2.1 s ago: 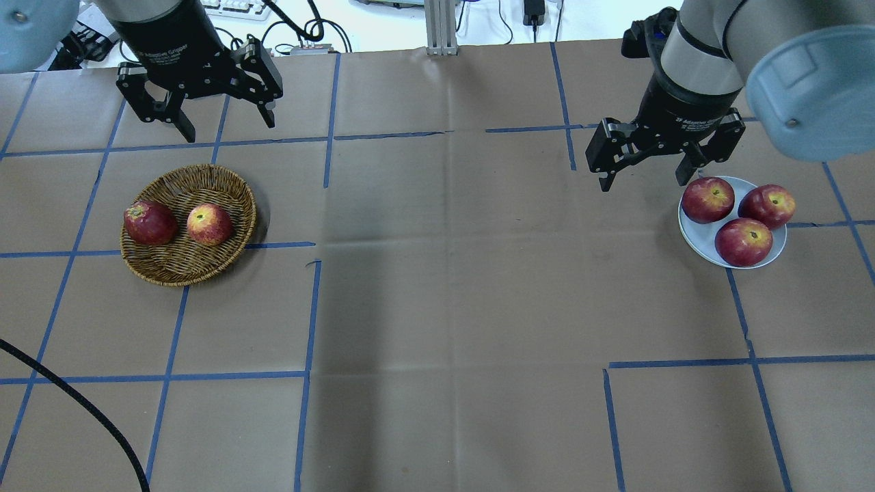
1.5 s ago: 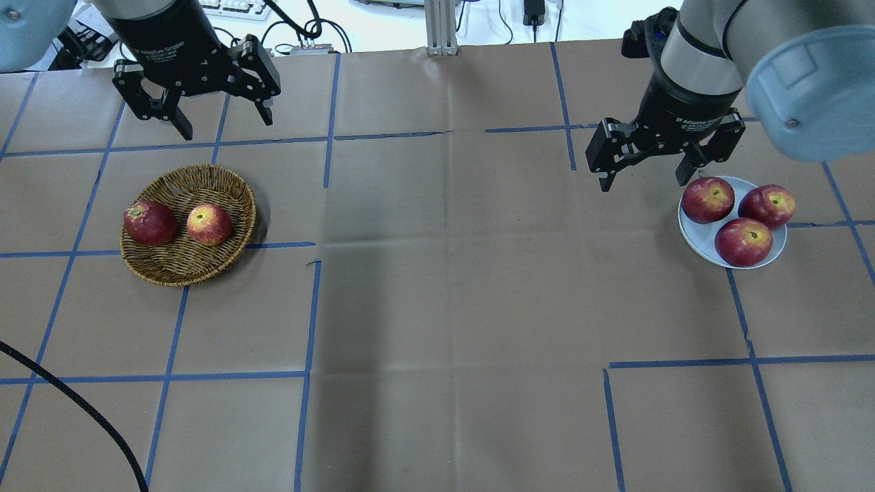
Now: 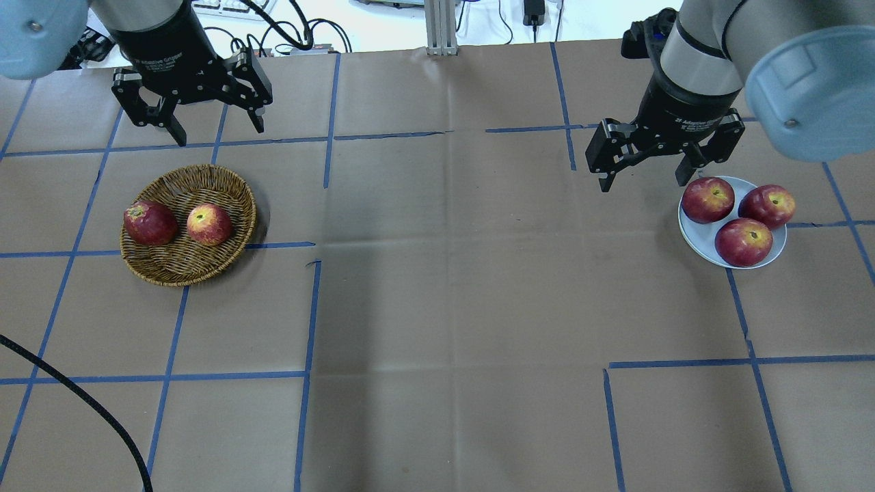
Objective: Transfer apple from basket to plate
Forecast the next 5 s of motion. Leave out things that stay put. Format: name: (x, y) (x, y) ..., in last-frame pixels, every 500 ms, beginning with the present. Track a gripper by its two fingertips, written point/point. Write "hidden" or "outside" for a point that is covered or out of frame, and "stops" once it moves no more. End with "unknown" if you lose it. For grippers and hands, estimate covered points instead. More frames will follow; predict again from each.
red-yellow apple: (208, 224) (208, 224) (208, 224) (208, 224) (208, 224) (206, 222) (197, 211) (219, 191) (298, 186) (429, 227) (443, 230)
robot's left gripper: (188, 138)/(258, 126) (161, 171)/(226, 161) (159, 171)/(213, 166) (180, 202)/(227, 202) (184, 218)/(229, 218) (190, 228)/(231, 228) (190, 215)/(217, 214) (214, 184)/(243, 185) (344, 200)/(373, 201) (418, 229)/(446, 230) (432, 230)/(459, 232)

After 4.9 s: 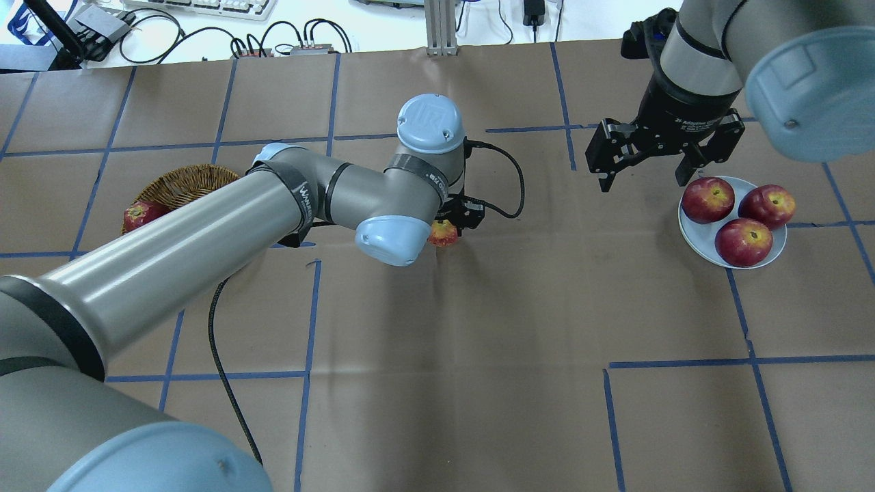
robot's left gripper: (432, 230)/(458, 231) (434, 233)/(462, 234) (431, 207)/(479, 207) (358, 146)/(413, 138) (242, 124)/(304, 107) (170, 124)/(243, 115) (177, 137)/(250, 126) (184, 139)/(256, 127) stops
robot's right gripper: (606, 185)/(677, 180) (606, 184)/(677, 179) (606, 184)/(677, 180) (607, 184)/(677, 180) (601, 179)/(673, 179) (540, 171)/(608, 171) (452, 176)/(512, 178) (423, 196)/(474, 200) (429, 212)/(476, 214) (434, 224)/(478, 226) (444, 223)/(471, 224)

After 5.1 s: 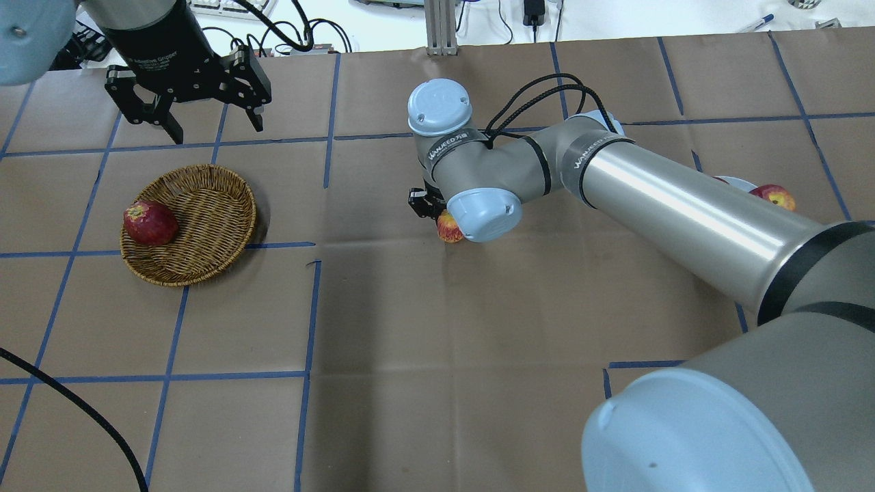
red-yellow apple: (451, 224) (490, 191) (595, 153) (741, 147) (779, 167) (771, 180) (763, 192) (759, 195) stops
robot's right gripper: (444, 220)/(471, 222) (481, 183)/(510, 186) (619, 144)/(653, 144) (731, 149)/(767, 147) (764, 183)/(797, 180) (747, 193)/(778, 190) (742, 194)/(772, 191) (737, 193)/(785, 189) (752, 158)/(810, 152) (696, 129)/(766, 124) (624, 153)/(697, 147)

